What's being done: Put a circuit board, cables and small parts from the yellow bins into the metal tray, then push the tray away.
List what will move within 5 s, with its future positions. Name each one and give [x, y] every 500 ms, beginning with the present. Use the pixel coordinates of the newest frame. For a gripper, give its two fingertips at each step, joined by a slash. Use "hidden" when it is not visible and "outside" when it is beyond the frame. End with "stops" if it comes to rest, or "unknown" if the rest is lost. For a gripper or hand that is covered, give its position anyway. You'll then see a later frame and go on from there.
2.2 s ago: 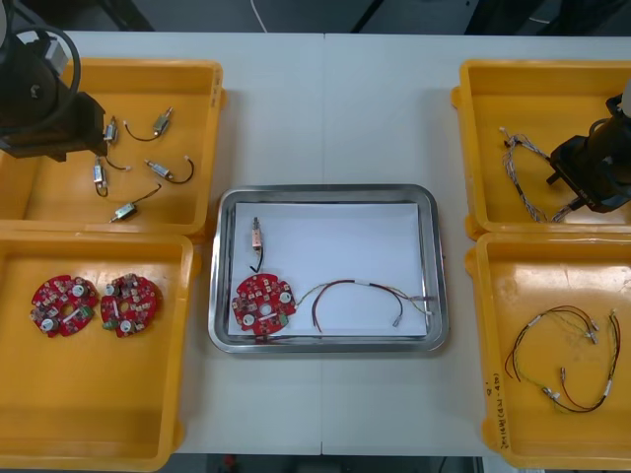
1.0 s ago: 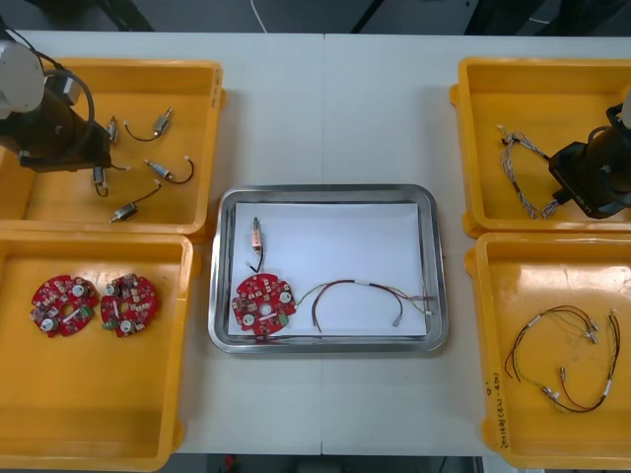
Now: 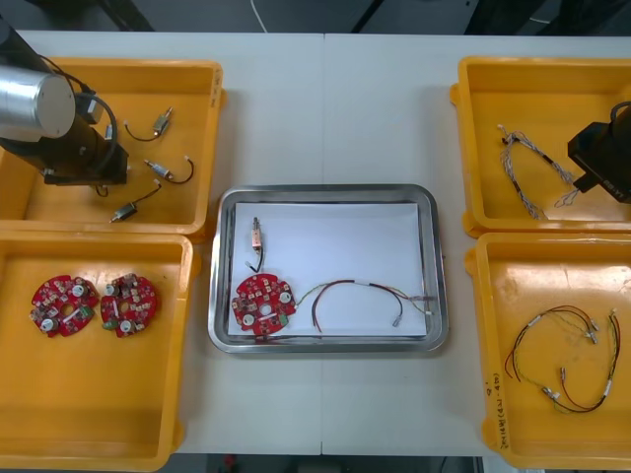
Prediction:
grey wire bundle: [590, 181] [577, 159] [565, 136] [552, 113] [481, 157] [420, 194] [398, 206] [376, 219] [364, 225] stops
small silver motor with lead: [100, 176] [96, 172] [92, 168] [88, 165] [80, 155] [76, 146] [89, 143] [102, 141] [109, 139] stops
left gripper: [95, 174]/[107, 173] [90, 170]/[102, 169] [86, 165]/[98, 164] [82, 160]/[94, 160] [74, 151]/[87, 151] [71, 143]/[83, 143] [83, 139]/[96, 139] [96, 135]/[109, 135] [104, 133]/[117, 133] stops
right gripper: [582, 191]/[576, 184] [573, 169]/[568, 162] [564, 147]/[559, 139] [555, 124]/[551, 116] [488, 166]/[484, 158] [430, 202]/[426, 194] [410, 214]/[407, 206] [390, 225]/[387, 217] [378, 233]/[375, 221] [380, 240]/[375, 212] [392, 240]/[387, 207]

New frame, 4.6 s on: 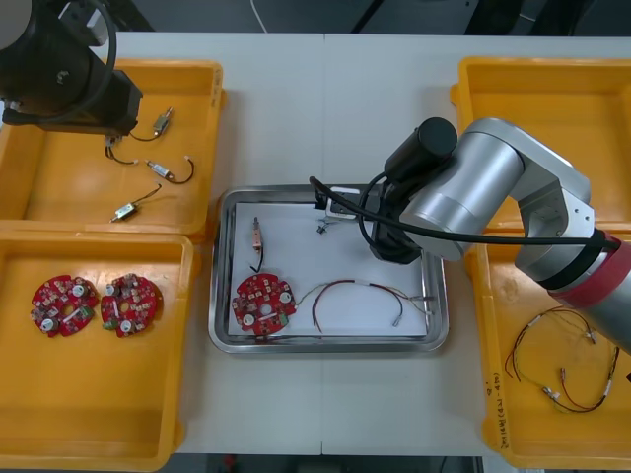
small silver motor with lead: [111, 139] [113, 141] [160, 166] [206, 191] [246, 210] [268, 225] [275, 235] [278, 236] stops
left gripper: [106, 134]/[119, 134] [107, 136]/[121, 136] [154, 160]/[168, 161] [201, 184]/[214, 185] [241, 203]/[253, 203] [261, 220]/[274, 218] [268, 231]/[280, 228] [269, 233]/[281, 229] [266, 233]/[286, 227] [260, 231]/[290, 223] [241, 212]/[276, 205]
right gripper: [381, 241]/[375, 210] [395, 239]/[389, 206] [485, 244]/[475, 210] [574, 248]/[560, 215] outside [629, 307]/[626, 273] [629, 315]/[624, 279] [629, 323]/[618, 288] [626, 328]/[613, 293] [625, 330]/[612, 295] [620, 329]/[607, 294]

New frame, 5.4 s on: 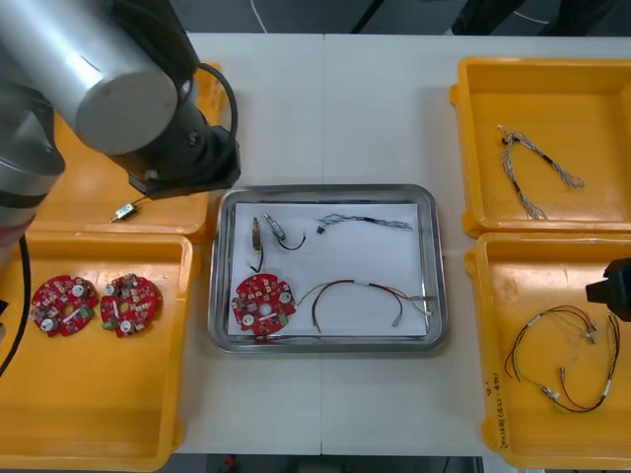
grey wire bundle: [364, 222] [364, 222] [364, 222] [364, 222] [364, 222] [364, 222] [364, 222] [364, 222] [365, 219] [368, 207] [371, 189]
small silver motor with lead: [281, 233] [281, 233] [281, 233] [281, 233] [281, 233] [281, 233] [281, 233] [281, 233] [282, 230] [286, 214] [289, 195]
metal tray: [328, 268] [328, 268] [328, 268] [328, 268] [328, 268] [328, 268] [328, 268] [328, 268] [329, 265] [330, 250] [332, 229]
round red circuit board: [263, 304] [263, 304] [263, 304] [263, 304] [263, 304] [263, 304] [263, 304] [263, 304] [264, 300] [266, 282] [269, 260]
small silver motor with lead: [256, 243] [256, 243] [256, 243] [256, 243] [256, 243] [256, 243] [256, 243] [256, 243] [257, 240] [262, 224] [266, 203]
multicoloured wire harness: [363, 300] [363, 300] [363, 300] [363, 300] [363, 300] [363, 300] [363, 300] [363, 300] [363, 296] [365, 281] [366, 260]
left gripper: [183, 183]/[223, 179] [127, 188]/[169, 183] [72, 192]/[114, 187] [37, 208]/[80, 203] [17, 232]/[60, 228] [8, 248]/[50, 244] [8, 254]/[51, 250] [9, 260]/[51, 255] stops
right gripper: [603, 325]/[588, 292] [528, 328]/[517, 305] [453, 332]/[445, 319] [390, 342]/[385, 333] [342, 354]/[340, 345] [330, 361]/[329, 352] [328, 360]/[328, 352] [327, 360]/[326, 352] [326, 356]/[326, 348] [327, 338]/[327, 330] [327, 314]/[327, 306]

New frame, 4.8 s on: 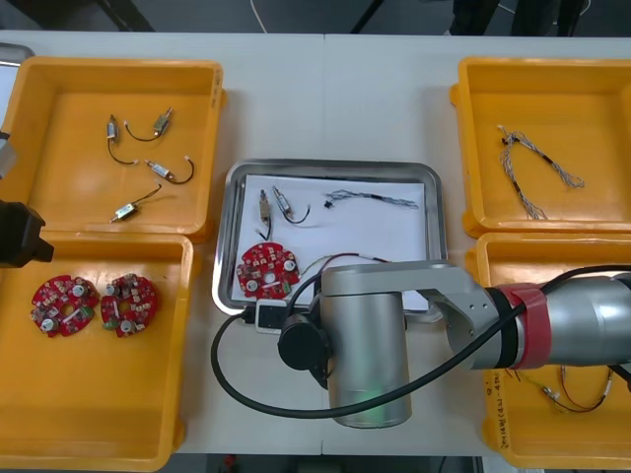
grey wire bundle: [371, 199] [372, 173] [374, 150] [380, 128] [376, 115] [373, 102] [371, 91] [371, 86] [371, 80] stops
small silver motor with lead: [288, 205] [292, 179] [295, 155] [302, 131] [299, 118] [297, 105] [296, 95] [296, 90] [297, 85] stops
metal tray: [331, 240] [333, 211] [335, 183] [341, 159] [339, 144] [337, 129] [336, 118] [336, 113] stops
round red circuit board: [267, 272] [271, 241] [274, 213] [281, 186] [279, 172] [278, 158] [278, 148] [279, 143] [280, 138] stops
small silver motor with lead: [264, 214] [268, 186] [272, 161] [279, 137] [277, 124] [275, 111] [275, 101] [276, 96] [277, 91] stops
multicoloured wire harness: [366, 272] [367, 242] [369, 215] [374, 191] [372, 176] [370, 161] [369, 150] [369, 145] stops
right gripper: [327, 327]/[327, 319] [325, 294]/[325, 286] [322, 263]/[322, 255] [322, 236]/[322, 228] [325, 218]/[325, 211] [327, 201]/[327, 194] [328, 189]/[328, 181] [327, 184]/[327, 176] [325, 179]/[325, 171] [329, 195]/[329, 187] [362, 217]/[361, 208]

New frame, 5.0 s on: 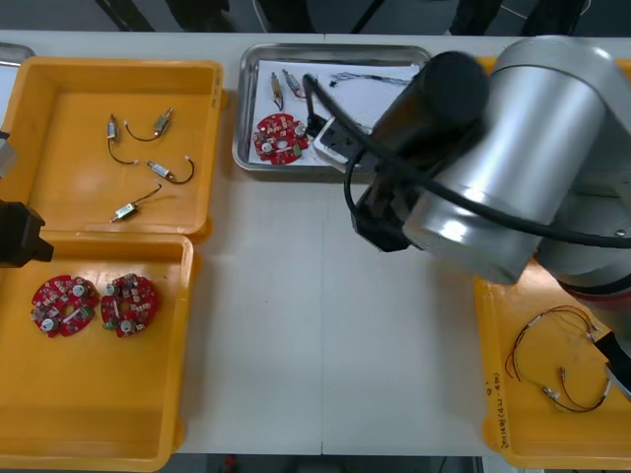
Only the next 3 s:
right gripper: [362, 217]/[361, 208] [460, 229]/[458, 220] [557, 242]/[554, 231] [622, 259]/[620, 247] outside outside outside

